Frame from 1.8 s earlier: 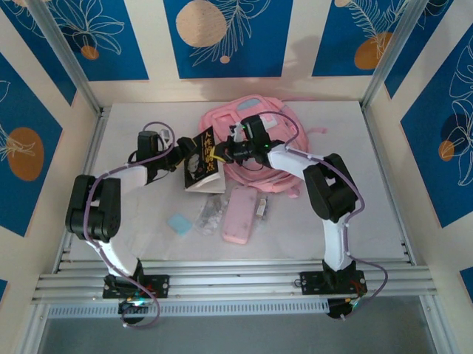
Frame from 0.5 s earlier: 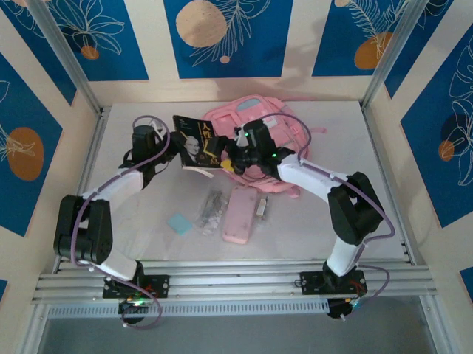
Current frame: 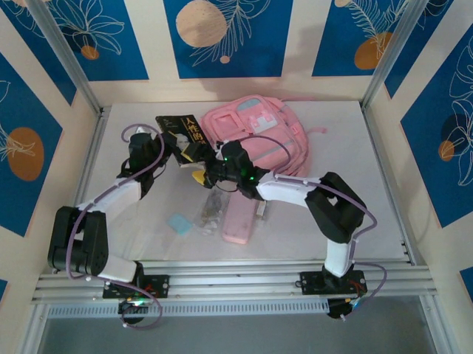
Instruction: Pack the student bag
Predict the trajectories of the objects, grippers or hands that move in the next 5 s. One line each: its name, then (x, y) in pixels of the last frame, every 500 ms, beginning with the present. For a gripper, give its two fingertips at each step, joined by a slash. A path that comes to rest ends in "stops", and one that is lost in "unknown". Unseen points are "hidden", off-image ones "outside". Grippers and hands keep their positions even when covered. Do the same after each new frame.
black book: (185, 140) (182, 138) (234, 126) (290, 121) (334, 147) (333, 147) (337, 147) (317, 152) (280, 137) (267, 133) (266, 135)
robot's left gripper: (173, 138)/(174, 135) (172, 137)/(172, 135) (182, 144)/(193, 133) (234, 148)/(251, 151) (259, 158)/(272, 173) (260, 159)/(268, 170) (264, 159)/(264, 159) (260, 129)/(260, 129) (265, 122)/(265, 122) stops
robot's right gripper: (184, 153)/(193, 172) (186, 152)/(188, 161) (218, 144)/(219, 146) (287, 136)/(289, 138) (328, 160)/(329, 163) (329, 161)/(330, 164) (338, 161)/(340, 164) (321, 170)/(322, 173) (273, 148)/(274, 150) (262, 140)/(265, 144) (291, 145)/(306, 159)

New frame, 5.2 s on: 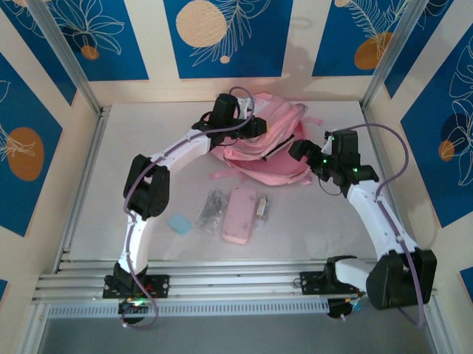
robot's left gripper: (265, 128)/(268, 127) (215, 142)/(225, 136) (208, 159)/(216, 152) (220, 150)/(220, 150) (226, 143)/(226, 143) (227, 147)/(227, 147) (227, 145)/(227, 145) (232, 149)/(232, 149) (235, 153)/(235, 153) (228, 147)/(228, 147) (214, 141)/(226, 128)
robot's right gripper: (292, 150)/(311, 164) (268, 165)/(287, 172) (249, 168)/(268, 171) (227, 181)/(242, 178) (225, 178)/(237, 175) (229, 166)/(244, 164) (234, 158)/(234, 158) (240, 167)/(241, 167) (254, 179)/(256, 179) (287, 186)/(288, 186) (251, 179)/(252, 179)

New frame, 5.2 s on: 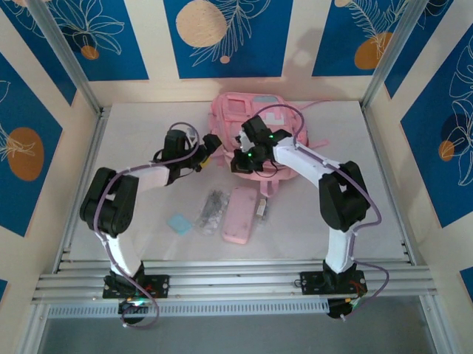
robot's left gripper: (211, 158)/(223, 143) (235, 155)/(235, 155) (234, 158)/(235, 157) (224, 142)/(232, 134) (206, 162)/(217, 146) (223, 155)/(223, 154) (222, 156)/(223, 154) (221, 154)/(223, 153) (225, 146)/(226, 144) (208, 135)/(223, 127) (206, 150)/(222, 143)
robot's right gripper: (233, 171)/(234, 171) (230, 182)/(231, 182) (272, 188)/(273, 188) (266, 175)/(267, 175) (236, 161)/(237, 161) (230, 177)/(231, 178) (282, 184)/(283, 184) (303, 165)/(304, 165) (304, 173)/(305, 173) (293, 168)/(310, 172) (278, 146)/(294, 151)

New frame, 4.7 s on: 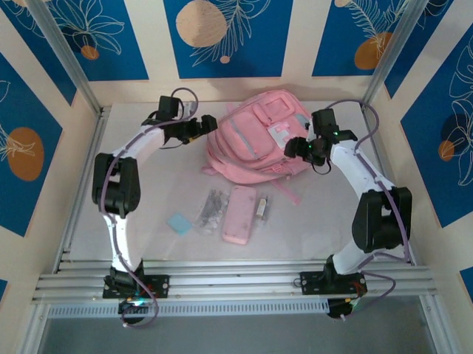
pink backpack: (259, 137) (262, 137) (262, 136) (263, 136) (262, 136) (249, 134) stops
robot's left gripper: (202, 136)/(219, 127) (210, 160)/(225, 152) (224, 162)/(241, 157) (227, 161)/(244, 159) (255, 160)/(267, 162) (256, 170)/(269, 172) (249, 167)/(261, 170) (243, 160)/(254, 163) (247, 159)/(254, 161) (246, 166)/(253, 168) (248, 165)/(252, 167)
robot's right gripper: (289, 153)/(306, 158) (277, 150)/(295, 155) (260, 160)/(277, 165) (274, 154)/(288, 161) (304, 157)/(313, 165) (287, 168)/(287, 168) (281, 171)/(282, 172) stops

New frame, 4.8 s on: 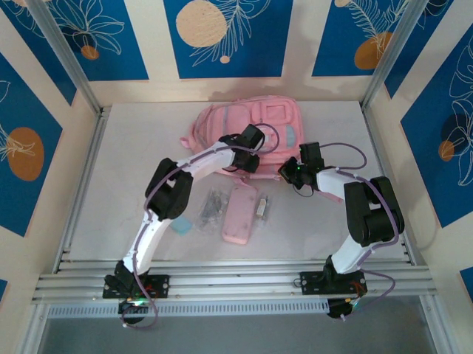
robot's left gripper: (247, 165)/(253, 167) (249, 165)/(249, 165) (250, 161)/(250, 161) (252, 162)/(252, 162) (246, 160)/(246, 160) (225, 160)/(225, 160) (245, 164)/(253, 166) (248, 162)/(257, 166) (244, 174)/(250, 176) (248, 169)/(255, 171) (253, 168)/(253, 168)
robot's right gripper: (280, 172)/(280, 173) (280, 172)/(281, 172) (283, 171)/(283, 171) (285, 172)/(285, 172) (285, 170)/(285, 170) (295, 170)/(295, 170) (292, 170)/(292, 170) stops

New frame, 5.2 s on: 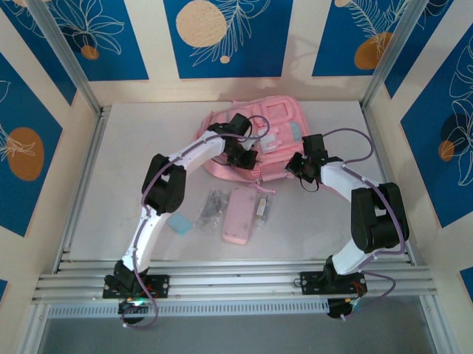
pink backpack: (254, 138) (255, 137) (256, 134) (260, 134) (264, 135) (266, 136) (269, 136) stops
robot's left gripper: (252, 168)/(252, 168) (233, 166)/(233, 166) (225, 156)/(225, 156) (237, 148)/(237, 148) (248, 151)/(248, 151) (244, 162)/(244, 162) (239, 157)/(239, 157) (245, 161)/(245, 161) (245, 162)/(251, 164) (248, 167)/(250, 168) (237, 163)/(237, 163)
robot's right gripper: (293, 167)/(293, 168) (294, 169)/(295, 169) (298, 156)/(299, 156) (290, 146)/(300, 158) (258, 148)/(265, 161) (258, 157)/(258, 157) (262, 156)/(263, 157) stops

